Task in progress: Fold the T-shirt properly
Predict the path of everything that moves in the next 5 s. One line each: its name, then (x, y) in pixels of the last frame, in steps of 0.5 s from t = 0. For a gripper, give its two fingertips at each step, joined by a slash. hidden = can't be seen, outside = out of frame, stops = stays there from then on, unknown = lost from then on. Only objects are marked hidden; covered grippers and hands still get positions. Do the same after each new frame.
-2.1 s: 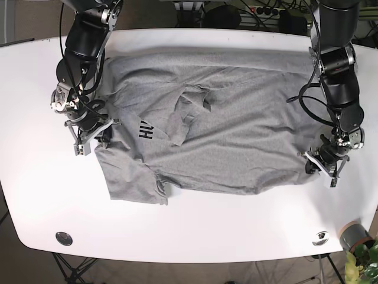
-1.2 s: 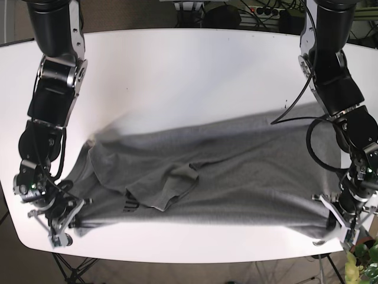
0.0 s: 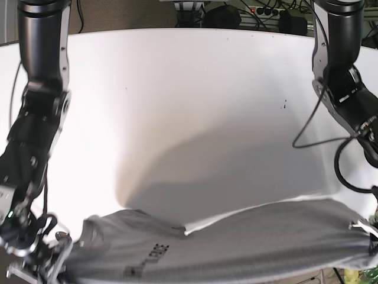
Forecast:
grey T-shirt: (221, 247) (210, 185) (204, 162) (211, 149) (213, 141) (212, 133) (212, 128) stops
robot's left gripper: (373, 253)/(372, 253) (352, 177)/(351, 177) (345, 137)/(344, 137) (349, 111)/(347, 111) (345, 92)/(344, 91) (357, 88)/(337, 83) (355, 109)/(335, 103) (365, 112)/(344, 107) (346, 95)/(327, 91) (340, 82)/(322, 78) (339, 79)/(322, 75)
robot's right gripper: (65, 282)/(63, 282) (77, 192)/(75, 193) (80, 139)/(78, 139) (93, 106)/(91, 107) (94, 86)/(92, 86) (112, 70)/(82, 76) (112, 89)/(83, 95) (112, 91)/(84, 96) (113, 89)/(86, 94) (115, 76)/(92, 80) (111, 76)/(101, 77)

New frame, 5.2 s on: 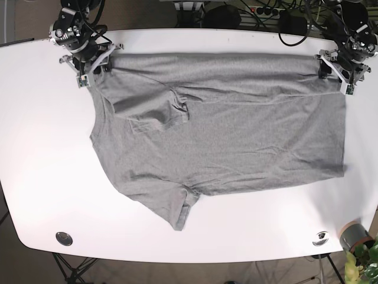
grey T-shirt: (212, 128) (213, 120) (214, 115) stops
robot's left gripper: (340, 73)/(322, 69) (348, 64)/(329, 58) (357, 92)/(337, 86) (362, 137)/(343, 135) (352, 153)/(334, 151) (351, 157)/(333, 156) (353, 150)/(335, 148) outside/(354, 157) (368, 158)/(343, 166) (357, 154)/(332, 162) (338, 162)/(329, 165)
robot's right gripper: (106, 67)/(97, 68) (98, 56)/(89, 57) (102, 66)/(77, 70) (93, 109)/(68, 113) (110, 154)/(87, 159) (129, 177)/(108, 179) (134, 177)/(113, 179) (134, 177)/(131, 177) (132, 178)/(130, 178) (134, 176)/(132, 176) (135, 173)/(133, 174)

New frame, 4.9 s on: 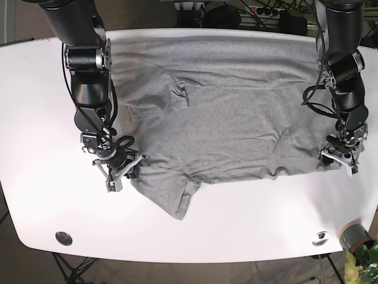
grey T-shirt: (213, 115) (212, 116) (211, 122) (213, 109) (215, 96) (212, 91) (207, 91) stops
robot's left gripper: (344, 159)/(327, 165) (333, 169)/(332, 169) (342, 178)/(341, 178) (345, 156)/(344, 156) (353, 130)/(352, 130) (348, 110)/(348, 110) (360, 111)/(340, 113) (342, 125)/(321, 123) (336, 112)/(315, 110) stops
robot's right gripper: (135, 173)/(133, 173) (130, 175)/(129, 175) (111, 186)/(109, 186) (95, 171)/(93, 171) (100, 126)/(98, 126) (101, 103)/(99, 103) (116, 99)/(85, 101) (140, 130)/(112, 134) (149, 135)/(124, 139) (150, 135)/(143, 135) (138, 133)/(137, 133)

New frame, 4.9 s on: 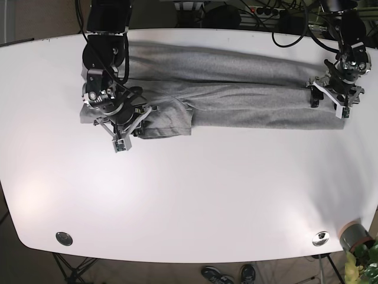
grey T-shirt: (207, 91) (208, 89) (209, 89) (209, 89) (210, 91) (208, 106) (204, 118) (202, 118) stops
robot's left gripper: (336, 110)/(315, 108) (336, 106)/(316, 104) (336, 106)/(316, 104) (336, 106)/(316, 104) (336, 106)/(316, 104) (333, 115)/(312, 115) (340, 124)/(316, 126) (359, 121)/(338, 127) (354, 111)/(334, 117) (340, 110)/(320, 115) (333, 117)/(317, 121)
robot's right gripper: (141, 133)/(139, 133) (133, 112)/(132, 112) (114, 91)/(112, 91) (128, 90)/(105, 91) (148, 90)/(126, 93) (142, 120)/(123, 122) (134, 130)/(115, 131) stops

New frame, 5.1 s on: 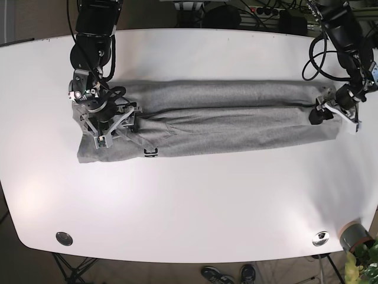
grey T-shirt: (201, 118) (200, 119) (195, 120) (178, 120) (170, 120) stops
robot's left gripper: (327, 119)/(315, 122) (321, 118)/(319, 118) (309, 132)/(307, 132) (252, 139)/(249, 139) (224, 141)/(222, 140) (218, 141)/(203, 134) (212, 153)/(195, 140) (241, 136)/(229, 130) (256, 123)/(255, 123) (259, 118)/(258, 118) (275, 131)/(275, 131)
robot's right gripper: (133, 129)/(113, 130) (134, 129)/(114, 130) (134, 129)/(114, 130) (135, 130)/(115, 130) (135, 130)/(115, 131) (135, 130)/(115, 131) (135, 130)/(115, 131) (136, 131)/(116, 132) (107, 150)/(88, 147) (75, 144)/(61, 134) (88, 136)/(74, 125)

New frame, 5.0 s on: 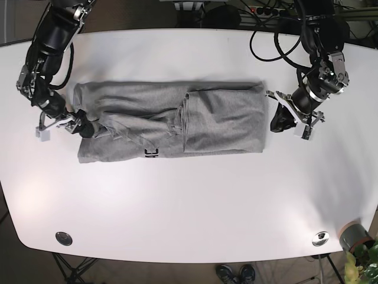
grey T-shirt: (169, 120) (170, 119) (169, 119) (167, 120) (173, 121) (183, 123) (195, 126) (201, 127) (202, 126) (205, 126) (207, 125)
robot's left gripper: (275, 131)/(275, 131) (279, 128)/(279, 128) (278, 129)/(277, 129) (262, 135)/(262, 135) (247, 132)/(247, 132) (242, 132)/(242, 132) (242, 132)/(242, 131) (242, 131)/(242, 131) (242, 131)/(241, 131) (242, 132)/(242, 131) (253, 142)/(253, 142)
robot's right gripper: (88, 136)/(74, 125) (114, 136)/(99, 128) (103, 129)/(102, 128) (98, 135)/(96, 134) (115, 135)/(113, 136) (151, 140)/(148, 141) (194, 143)/(191, 144) (218, 141)/(216, 143) (230, 136)/(210, 146) (236, 134)/(211, 147) (216, 122)/(191, 134)

